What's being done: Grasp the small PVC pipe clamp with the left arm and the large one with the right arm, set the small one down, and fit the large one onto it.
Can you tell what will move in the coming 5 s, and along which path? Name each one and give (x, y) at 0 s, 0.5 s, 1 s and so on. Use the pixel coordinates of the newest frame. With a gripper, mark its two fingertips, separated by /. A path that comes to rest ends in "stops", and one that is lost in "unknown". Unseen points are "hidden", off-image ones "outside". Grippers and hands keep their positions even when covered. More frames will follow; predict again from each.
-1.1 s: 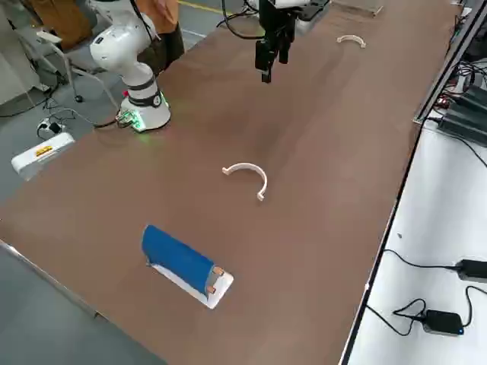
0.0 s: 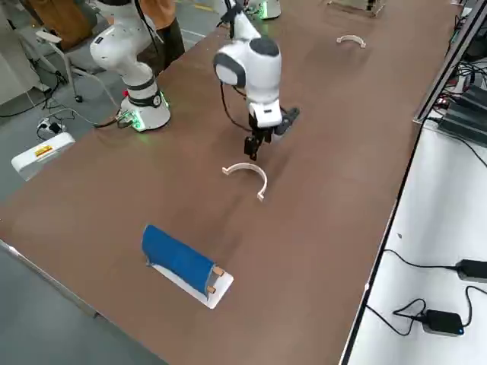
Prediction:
large white PVC pipe clamp: (247, 179) (247, 179) (248, 179) (249, 179) (266, 149) (288, 110) (310, 71) (317, 65) (316, 64) (314, 64) (311, 69)
small white PVC pipe clamp: (352, 40) (352, 40) (353, 40) (354, 39) (339, 50) (321, 63) (303, 77) (300, 87) stops
left gripper: (253, 159)/(263, 144) (250, 179)/(259, 165) (253, 175)/(259, 166) (256, 172)/(259, 166) (274, 141)/(278, 136) (297, 103)/(300, 98) (320, 65)/(323, 59) (325, 60)/(328, 55) (324, 59)/(326, 54) (322, 59)/(324, 54) (318, 64)/(320, 59)
right gripper: (368, 11)/(374, 5) (357, 30)/(362, 23) (357, 33)/(360, 28) (356, 37)/(358, 33) (342, 49)/(344, 45) (324, 62)/(326, 59) (307, 76)/(309, 72) (305, 87)/(307, 83) outside outside outside

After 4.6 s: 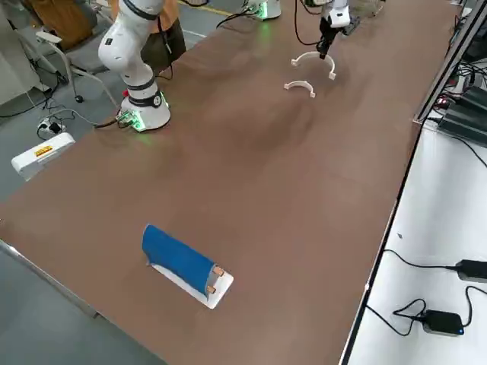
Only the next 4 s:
large white PVC pipe clamp: (314, 64) (310, 70) (306, 76) (303, 81) stops
left gripper: (322, 59)/(324, 54) (317, 65)/(320, 61) (313, 72)/(315, 67) (310, 75)/(313, 70) (316, 68)/(323, 61) (322, 61)/(333, 52) (321, 56)/(336, 45) (294, 60)/(310, 44) (266, 63)/(284, 44)

